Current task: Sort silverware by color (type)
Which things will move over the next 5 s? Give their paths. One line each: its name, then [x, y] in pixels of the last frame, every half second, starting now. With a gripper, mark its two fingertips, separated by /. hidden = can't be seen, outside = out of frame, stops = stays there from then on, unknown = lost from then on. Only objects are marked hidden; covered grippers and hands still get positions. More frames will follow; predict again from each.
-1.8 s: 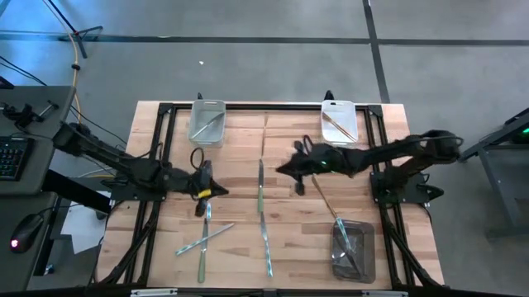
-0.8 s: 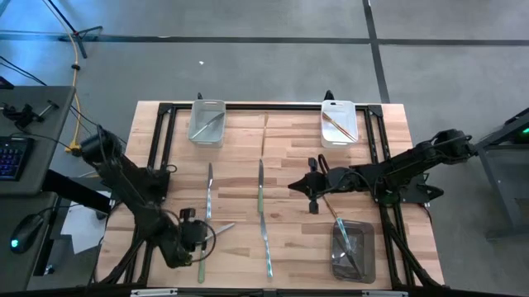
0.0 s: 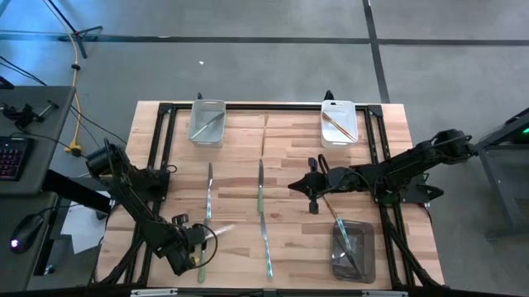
knife with blue patterned handle: [205, 238] [205, 240] [204, 241] [237, 215] [259, 189] [262, 178] [262, 179] [262, 181] [261, 183] [272, 179] [295, 180]
robot's left gripper: [192, 242]/[192, 245] [189, 245]/[189, 246] [195, 249]/[196, 250] [237, 240]/[237, 241] [256, 202]/[256, 203] [258, 192]/[258, 192] [258, 194]/[257, 194] [257, 195]/[257, 196] [258, 193]/[257, 196] [255, 189]/[254, 194] [255, 180]/[255, 186]
robot's right gripper: [288, 187]/[288, 187] [288, 187]/[288, 187] [288, 186]/[288, 186] [290, 184]/[290, 184] [288, 188]/[289, 185] [265, 190]/[265, 185] [257, 188]/[256, 186] [253, 185]/[252, 184] [253, 185]/[253, 185] [265, 177]/[265, 177] [285, 169]/[285, 169]

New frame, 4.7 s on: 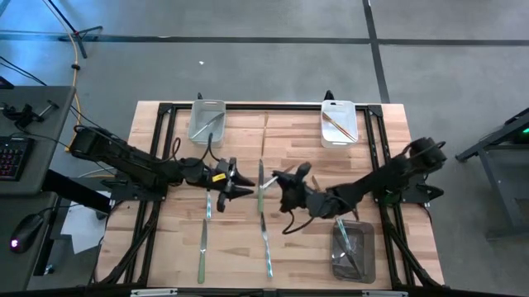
knife with blue patterned handle: [279, 177] [307, 182] [331, 217] [347, 233] [345, 241] [343, 246] stops
robot's right gripper: [273, 172]/[273, 172] [294, 178]/[294, 178] [322, 215]/[322, 215] [344, 229]/[344, 229] [348, 233]/[351, 231] [348, 218]/[349, 217] [318, 202]/[318, 201] [327, 198]/[330, 193] [323, 199]/[327, 195] [325, 196]/[326, 194] [322, 187]/[322, 187]

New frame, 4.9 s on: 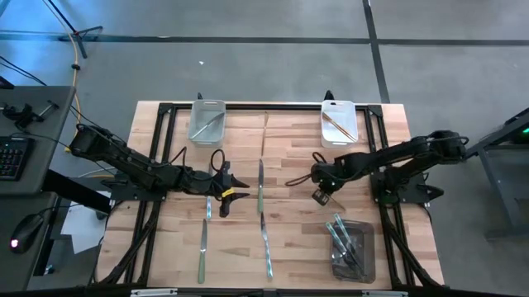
thin wooden knife: [327, 194] [328, 154] [335, 139] [340, 127] stops
robot's left gripper: [250, 188]/[250, 195] [250, 188]/[250, 194] [250, 188]/[250, 194] [250, 184]/[251, 190] [250, 183]/[251, 189] [250, 185]/[250, 191] [248, 197]/[248, 198] [256, 199]/[254, 203] [265, 200]/[260, 207] [271, 193]/[270, 201] [266, 197]/[266, 203]
robot's right gripper: [322, 190]/[322, 190] [325, 152]/[325, 152] [339, 122]/[339, 122] [340, 122]/[340, 122] [334, 117]/[337, 115] [312, 130]/[312, 130] [302, 146]/[303, 146] [302, 149]/[302, 149] [300, 154]/[300, 153] [299, 158]/[299, 157] [298, 157]/[299, 157]

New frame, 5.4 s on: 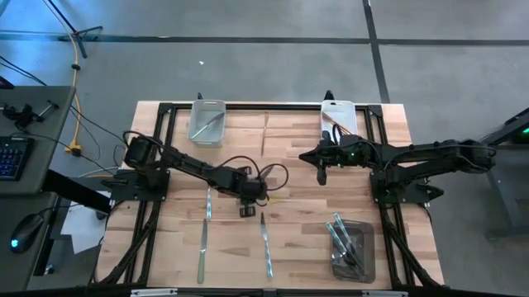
knife with green handle: [256, 185] [255, 183] [255, 180] [250, 173] [237, 154] [228, 133] [216, 123] hidden hidden [211, 121] [211, 121]
robot's left gripper: [254, 192]/[254, 196] [246, 185]/[248, 192] [246, 182]/[248, 189] [244, 186]/[244, 187] [230, 162]/[230, 164] [204, 137]/[204, 137] [201, 130]/[201, 130] [220, 130]/[221, 133] [225, 130]/[227, 136] [229, 128]/[232, 136] [228, 124]/[229, 128]

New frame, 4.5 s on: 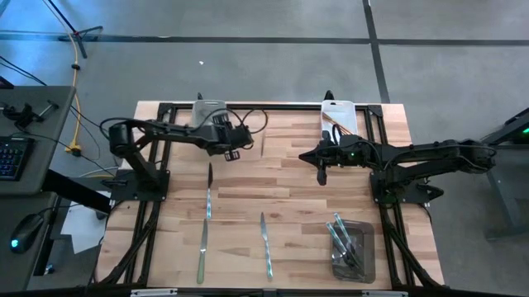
knife with green handle: [211, 121] [211, 121] hidden hidden [231, 143] [240, 151] [246, 151] [248, 139] [247, 129] stops
robot's left gripper: [229, 128]/[232, 136] [228, 124]/[229, 128] [224, 116]/[224, 116] [219, 113]/[219, 113] [234, 144]/[234, 144] [240, 150]/[240, 150] [243, 147]/[243, 147] [230, 135]/[233, 143] [231, 135]/[237, 142] [236, 131]/[246, 139] [242, 126]/[250, 133]
robot's right gripper: [299, 158]/[299, 157] [299, 158]/[299, 157] [299, 158]/[299, 157] [293, 159]/[293, 158] [261, 163]/[262, 153] [243, 162]/[243, 156] [242, 157]/[242, 157] [243, 125]/[243, 125] [244, 119]/[244, 119] [246, 114]/[246, 114] [247, 113]/[247, 113]

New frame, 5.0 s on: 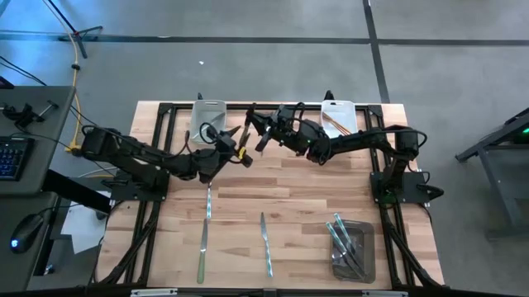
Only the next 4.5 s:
knife with green handle: [247, 126] [247, 127] [228, 118] [214, 117] [206, 124] [205, 128] stops
robot's left gripper: [241, 126]/[249, 133] [245, 126]/[248, 129] [234, 125]/[236, 126] [203, 127]/[205, 129] [198, 134]/[199, 135] [197, 139]/[198, 140] [193, 139]/[195, 141] [191, 137]/[195, 141] [202, 124]/[204, 126] [225, 146]/[225, 146]
robot's right gripper: [247, 113]/[247, 113] [247, 114]/[247, 114] [245, 118]/[246, 115] [247, 125]/[248, 124] [246, 132]/[246, 132] [246, 137]/[246, 137] [246, 138]/[246, 138] [246, 138]/[246, 138] [249, 141]/[249, 141] [262, 165]/[262, 165]

